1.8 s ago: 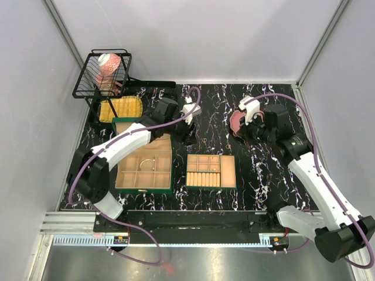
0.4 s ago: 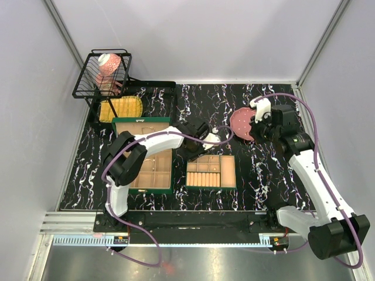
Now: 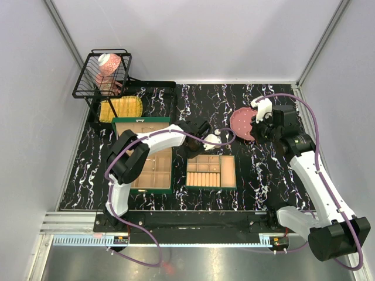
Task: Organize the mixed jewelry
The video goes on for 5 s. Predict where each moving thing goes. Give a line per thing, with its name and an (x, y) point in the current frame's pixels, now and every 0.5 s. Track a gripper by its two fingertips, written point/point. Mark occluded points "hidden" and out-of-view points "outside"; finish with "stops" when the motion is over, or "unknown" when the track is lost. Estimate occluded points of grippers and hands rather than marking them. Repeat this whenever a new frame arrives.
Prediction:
robot's left gripper: (192, 155)/(192, 158) (193, 155)/(193, 155) (194, 152)/(194, 152) (197, 147)/(197, 147) (201, 144)/(200, 145) (204, 136)/(201, 142) (195, 115)/(196, 127) (150, 114)/(159, 124) (119, 118)/(131, 123) (110, 125)/(120, 125) (110, 125)/(120, 125)
robot's right gripper: (251, 132)/(251, 132) (252, 132)/(252, 132) (252, 133)/(252, 133) (255, 132)/(255, 132) (257, 132)/(257, 132) (257, 132)/(257, 132) (256, 127)/(256, 127) (227, 128)/(227, 128) (198, 139)/(198, 139) (191, 155)/(191, 155) (189, 158)/(189, 158)

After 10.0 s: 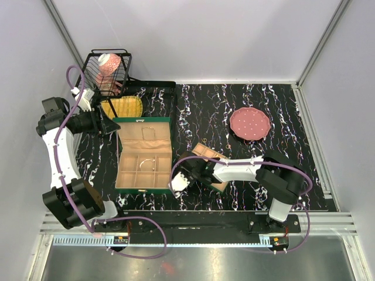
small gold ring: (228, 146) (228, 146) (228, 146) (228, 146) (228, 146) (228, 146) (228, 146) (228, 146) (228, 146) (227, 141) (217, 117)
robot's left gripper: (110, 126)/(120, 126) (111, 126)/(120, 126) (112, 126)/(120, 126) (113, 126)/(121, 126) (108, 121)/(118, 122) (108, 121)/(118, 122) (108, 122)/(118, 124) (108, 123)/(119, 125) (108, 123)/(118, 125) (114, 122)/(124, 125) (165, 127)/(172, 138)
robot's right gripper: (190, 165)/(189, 164) (191, 163)/(190, 162) (192, 158)/(191, 156) (213, 134)/(213, 132) (228, 136)/(229, 135) (229, 144)/(230, 143) (230, 144)/(231, 144) (229, 145)/(230, 145) (230, 145)/(230, 145) (229, 141)/(229, 141) (218, 114)/(218, 114)

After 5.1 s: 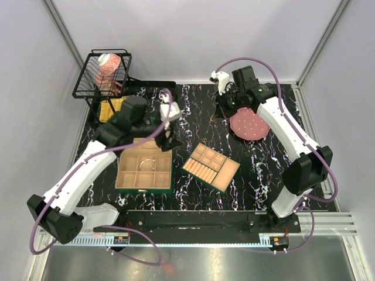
small gold ring: (213, 119) (211, 126) (210, 130) (210, 130) (212, 124) (212, 110) (213, 108) stops
robot's left gripper: (178, 130)/(184, 143) (200, 134)/(202, 148) (206, 132)/(206, 141) (206, 134)/(206, 144) (191, 112)/(197, 119) (206, 111)/(210, 112) (206, 107)/(210, 107) (208, 107)/(212, 107) (211, 106)/(212, 106) (213, 107)/(214, 107) (214, 108)/(214, 108)
robot's right gripper: (214, 117)/(214, 117) (211, 126)/(211, 126) (210, 130)/(210, 130) (210, 132)/(210, 132) (214, 121)/(214, 121) (214, 107)/(214, 107) stops

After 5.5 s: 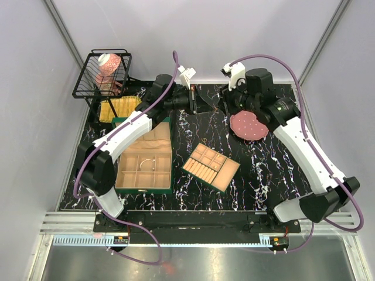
small gold ring: (215, 109) (213, 112) (211, 115) (211, 117) (210, 118) (209, 118) (210, 119) (212, 119) (219, 119) (227, 120) hidden
robot's left gripper: (213, 109)/(213, 109) (212, 111)/(212, 111) (210, 115)/(210, 115) (210, 117)/(210, 117) (210, 117)/(210, 117) (209, 118)/(209, 118) (209, 119)/(209, 119) (207, 118)/(206, 120) (180, 105)/(181, 108) (158, 102)/(161, 104) (128, 97)/(134, 99)
robot's right gripper: (217, 105)/(221, 102) (219, 112)/(224, 108) (212, 123)/(217, 116) (211, 121)/(214, 116) (210, 120)/(212, 117) (210, 119)/(211, 117) (210, 118)/(210, 118) (212, 118)/(212, 118) (222, 118)/(222, 118) (228, 116)/(228, 116) (217, 132)/(217, 132)

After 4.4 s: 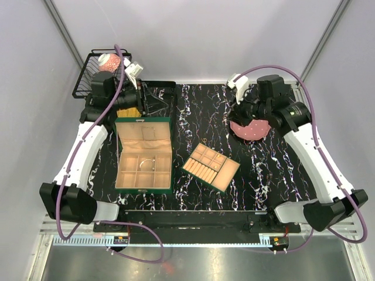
robot's left gripper: (164, 102)/(167, 104) (134, 95)/(140, 98) (118, 99)/(124, 100) stops
robot's right gripper: (228, 116)/(228, 116) (220, 127)/(220, 127) (206, 150)/(206, 150) (198, 159)/(198, 159) (197, 165)/(197, 165) (198, 167)/(198, 167) stops

